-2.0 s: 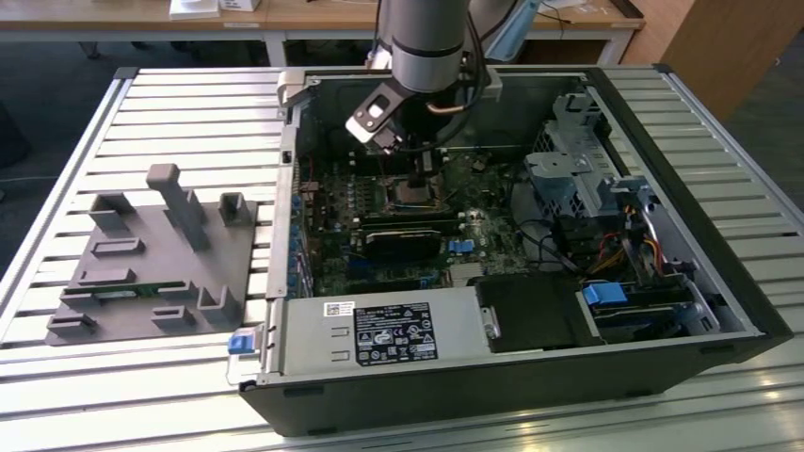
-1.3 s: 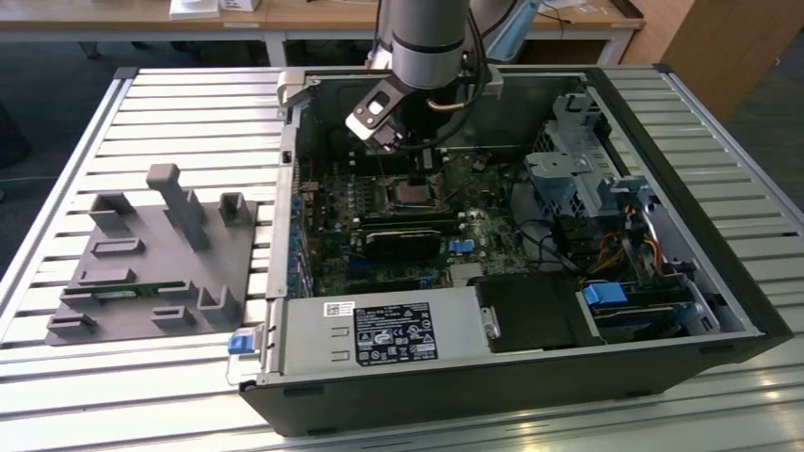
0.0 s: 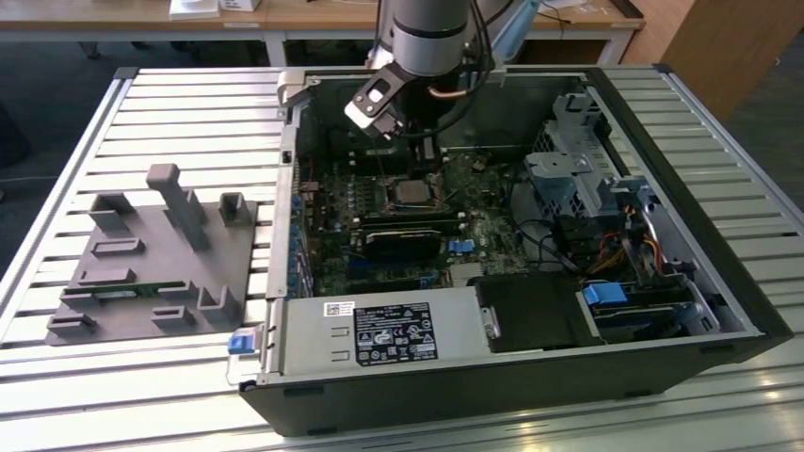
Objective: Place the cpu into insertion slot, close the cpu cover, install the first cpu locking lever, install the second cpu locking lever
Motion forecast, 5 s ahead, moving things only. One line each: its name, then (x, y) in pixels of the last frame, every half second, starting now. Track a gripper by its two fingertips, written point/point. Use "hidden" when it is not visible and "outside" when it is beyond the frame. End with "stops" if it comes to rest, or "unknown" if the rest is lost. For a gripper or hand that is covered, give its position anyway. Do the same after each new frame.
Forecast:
gripper: (417, 176)/(417, 176) (418, 171)/(418, 171) (418, 171)/(417, 171) (418, 167)/(418, 167) (418, 161)/(418, 161) (424, 161)/(424, 161) (436, 161)/(436, 160) (438, 159)/(438, 158) (445, 158)/(445, 158) (456, 158)/(455, 158) (459, 160)/(459, 160)

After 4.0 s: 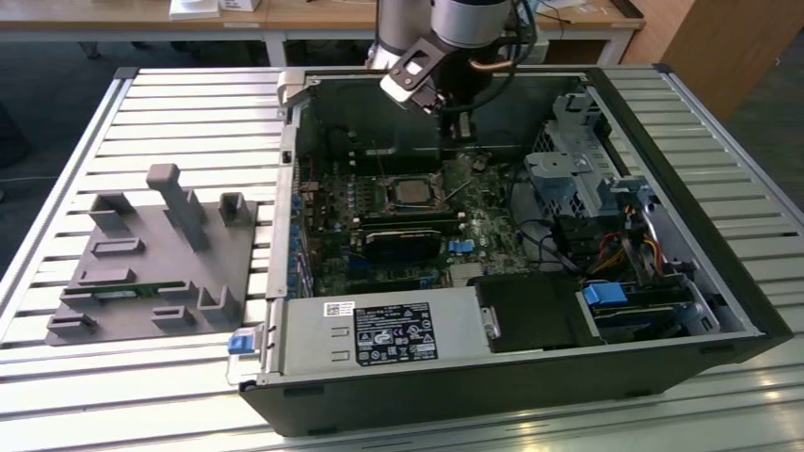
gripper: (445, 158)/(445, 158) (456, 158)/(455, 158) (459, 160)/(459, 160) (463, 161)/(463, 161) (467, 161)/(467, 161) (472, 161)/(472, 160) (478, 160)/(477, 160) (481, 161)/(481, 160) (480, 164)/(480, 164) stops

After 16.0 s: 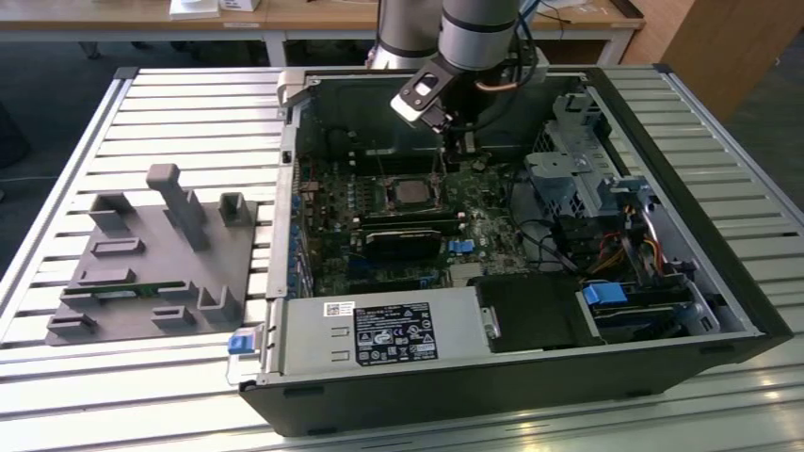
metal CPU socket cover: (437, 173) (435, 173) (427, 179) (412, 192) stops

